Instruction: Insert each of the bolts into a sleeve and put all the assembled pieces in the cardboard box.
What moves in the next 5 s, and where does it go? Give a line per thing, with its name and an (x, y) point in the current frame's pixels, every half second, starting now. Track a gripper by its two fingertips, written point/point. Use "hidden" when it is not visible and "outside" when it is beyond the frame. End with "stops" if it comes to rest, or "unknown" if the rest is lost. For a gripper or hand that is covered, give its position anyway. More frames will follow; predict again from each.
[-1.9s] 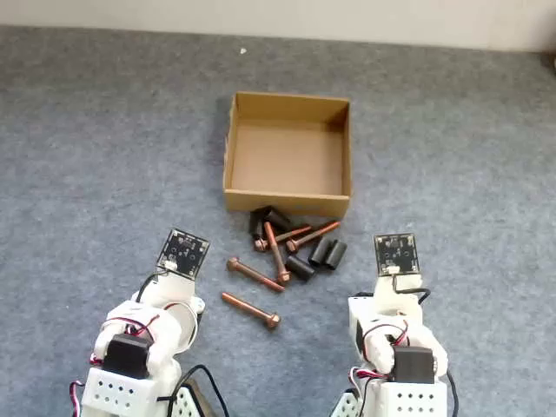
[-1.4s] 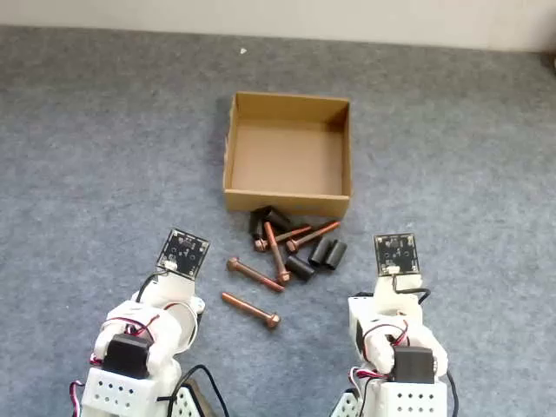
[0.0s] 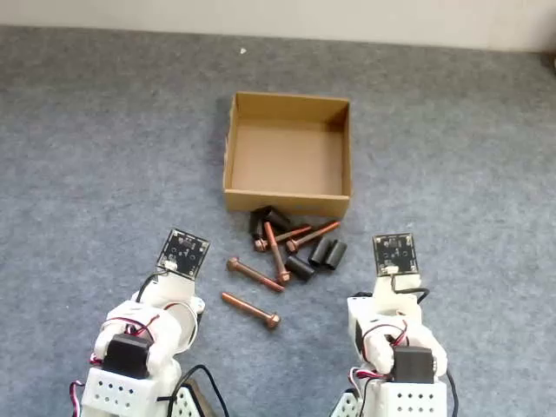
copper bolt: (255, 275) (255, 275) (255, 275) (255, 275) (255, 275) (255, 275) (255, 275) (255, 275) (255, 275) (250, 275) (243, 262)
left gripper: (181, 301)/(189, 303) (177, 298)/(184, 300) (170, 295)/(178, 296) (169, 294)/(177, 295) (169, 294)/(177, 295) (164, 283)/(176, 282) (158, 263)/(180, 262) (192, 254)/(222, 252) (218, 263)/(247, 259) (234, 269)/(252, 266) (234, 255)/(247, 252)
right gripper: (375, 302)/(383, 302) (372, 293)/(382, 294) (360, 268)/(376, 272) (343, 252)/(363, 257) (329, 250)/(350, 257) (338, 245)/(355, 252) (358, 235)/(374, 242) (370, 223)/(385, 234) (373, 223)/(388, 233) (374, 225)/(388, 235) (372, 216)/(387, 226)

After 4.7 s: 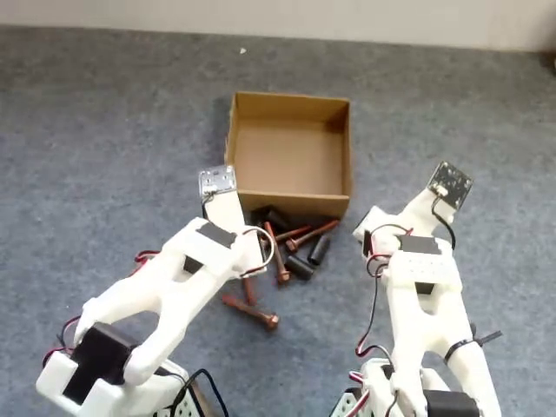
copper bolt: (246, 275) (241, 254) (206, 202) (179, 179) (182, 201) (213, 222) (223, 235) (215, 218) (217, 220) (224, 227) (230, 234)
black sleeve: hidden hidden hidden (270, 222) (242, 260) (236, 266) (237, 268) (249, 251) (246, 260) (245, 263) (244, 264)
left gripper: (238, 270)/(250, 268) (232, 244)/(244, 242) (191, 189)/(208, 184) (159, 166)/(179, 159) (161, 189)/(182, 182) (196, 208)/(215, 203) (211, 216)/(228, 213) (192, 208)/(214, 201) (195, 211)/(217, 203) (203, 215)/(225, 208) (213, 220)/(233, 215)
right gripper: (374, 226)/(388, 236) (371, 209)/(387, 220) (308, 202)/(328, 201) (253, 220)/(275, 209) (226, 259)/(244, 242) (220, 269)/(236, 249) (221, 270)/(237, 249) (235, 249)/(255, 235) (231, 258)/(251, 243) (230, 261)/(249, 246) (230, 264)/(248, 249)

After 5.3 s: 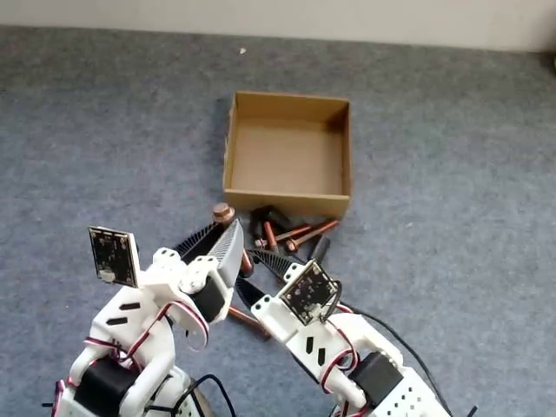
copper bolt: (235, 239) (251, 243) (267, 248) (282, 244) (288, 208) (295, 172) (304, 162) (302, 160) (294, 160) stops
black sleeve: (244, 265) (256, 259) (268, 253) (279, 241) (287, 205) (294, 170) hidden hidden (299, 169) stops
left gripper: (219, 222)/(238, 219) (205, 227)/(233, 224) (191, 232)/(229, 229) (177, 237)/(220, 235) (164, 240)/(194, 239) (151, 243)/(168, 243) (149, 243)/(161, 243) stops
right gripper: (229, 265)/(248, 250) (240, 255)/(260, 241) (251, 246)/(273, 232) (261, 231)/(284, 218) (268, 196)/(291, 185) (274, 161)/(297, 153) (290, 156)/(311, 149) (303, 156)/(326, 150) (309, 166)/(336, 160) (300, 223)/(324, 210) (293, 269)/(313, 252)

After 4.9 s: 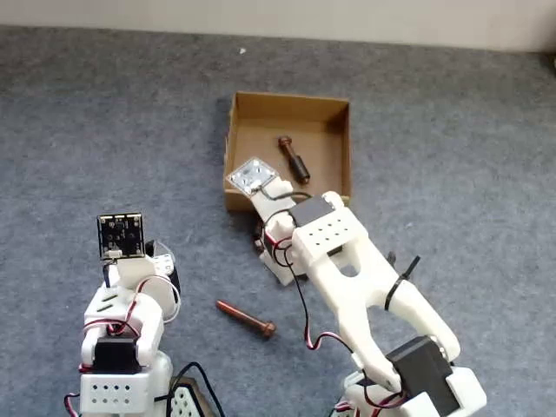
left gripper: (149, 242)/(160, 242) (149, 242)/(160, 242) (149, 242)/(160, 242) (149, 242)/(160, 242) (149, 242)/(160, 242) (150, 250)/(162, 251) (151, 269)/(169, 274) (178, 276)/(191, 288) (205, 282)/(214, 303) (232, 296)/(233, 316) (246, 301)/(243, 317)
right gripper: (293, 268)/(314, 251) (294, 271)/(310, 256) (295, 275)/(307, 261) (297, 271)/(310, 258) (299, 268)/(313, 256) (307, 256)/(322, 249) (323, 233)/(341, 235) (348, 219)/(367, 226) (373, 205)/(392, 217) (383, 202)/(402, 216) (387, 202)/(407, 216)

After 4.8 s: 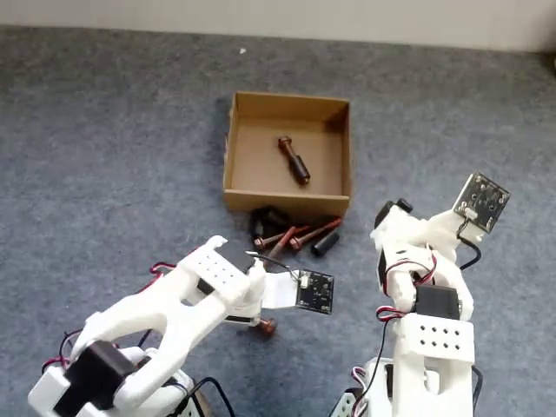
copper bolt: (247, 317) hidden hidden hidden (263, 204) (278, 207) (283, 210) (283, 213) (280, 217) (276, 221) (272, 223)
black sleeve: (399, 212) (399, 212) (388, 211) (339, 220) (297, 233) (289, 234) (288, 235) (284, 242) (282, 244) stops
left gripper: (248, 306)/(244, 323) (244, 294)/(243, 308) (242, 268)/(245, 278) (245, 216)/(256, 224) (260, 195)/(275, 200) (273, 196)/(290, 202) (278, 198)/(295, 204) (279, 201)/(295, 207) (275, 205)/(292, 211) (270, 209)/(289, 214) (266, 210)/(285, 215)
right gripper: (387, 202)/(407, 216) (387, 202)/(407, 216) (376, 202)/(396, 211) (326, 214)/(349, 213) (284, 229)/(307, 223) (275, 232)/(298, 223) (275, 233)/(297, 224) (270, 241)/(292, 228) (269, 244)/(290, 230) stops

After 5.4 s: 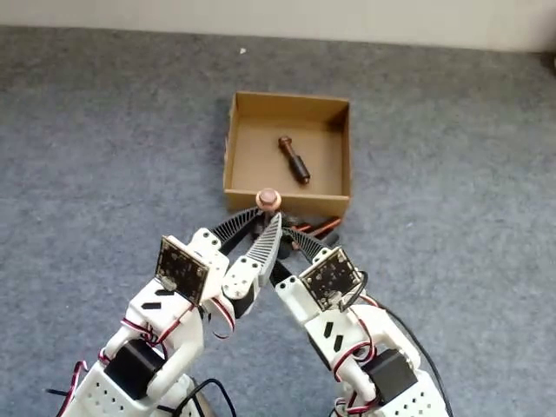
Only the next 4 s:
copper bolt: (268, 222) (274, 232) (290, 236) (317, 228) (326, 198) (317, 155) stops
black sleeve: (281, 244) (279, 243) (291, 234) (317, 226) (326, 195) (319, 152) hidden (321, 163) (321, 163)
left gripper: (261, 208)/(281, 213) (267, 218)/(286, 224) (261, 231)/(289, 247) (219, 250)/(248, 267) (163, 265)/(180, 270) (152, 274)/(168, 277) stops
right gripper: (266, 243)/(285, 228) (266, 241)/(289, 227) (278, 230)/(304, 217) (304, 218)/(332, 211) (313, 189)/(340, 184) (307, 155)/(330, 150) (310, 155)/(333, 149) (320, 169)/(346, 165) (324, 222)/(350, 222)

